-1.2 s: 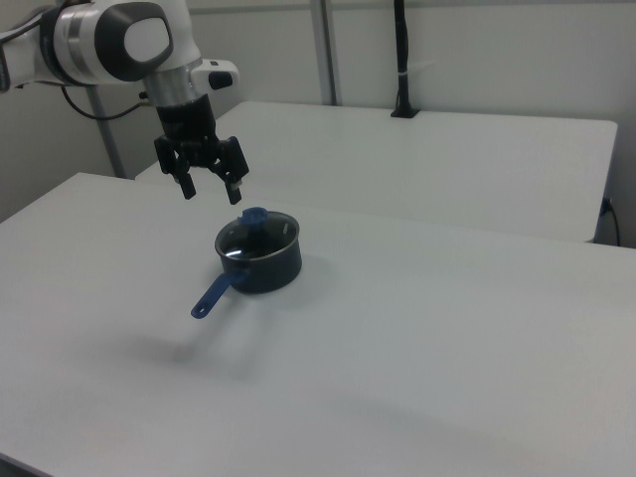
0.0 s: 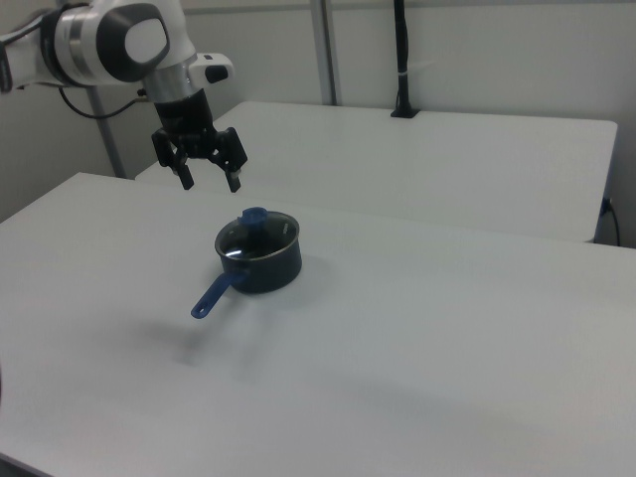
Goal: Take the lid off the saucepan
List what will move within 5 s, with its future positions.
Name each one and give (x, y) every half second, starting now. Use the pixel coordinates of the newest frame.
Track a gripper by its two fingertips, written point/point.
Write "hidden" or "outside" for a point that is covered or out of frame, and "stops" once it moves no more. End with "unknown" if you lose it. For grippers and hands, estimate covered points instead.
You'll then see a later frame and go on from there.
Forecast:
glass lid with blue knob: (257, 235) (257, 235) (257, 235) (257, 235) (257, 235) (257, 235) (257, 235) (257, 229) (258, 220) (309, 260) (284, 318)
gripper: (235, 189)/(193, 187) (252, 191)/(212, 188) (262, 204)/(225, 200) (266, 216)/(230, 212) (271, 217)/(236, 213) (269, 219)/(241, 216) (268, 220)/(245, 218) (267, 219)/(244, 217) (267, 202)/(243, 200) (323, 241)/(294, 239) (298, 309)/(268, 307)

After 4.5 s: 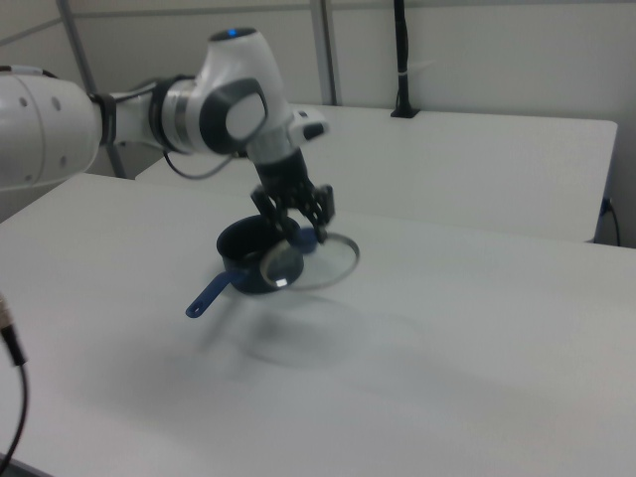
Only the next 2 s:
glass lid with blue knob: (310, 260) (284, 319) (272, 349) stops
gripper: (323, 242)/(295, 241) (297, 310)/(268, 308) (284, 334)/(255, 331) (288, 332)/(256, 329) (297, 264)/(253, 260)

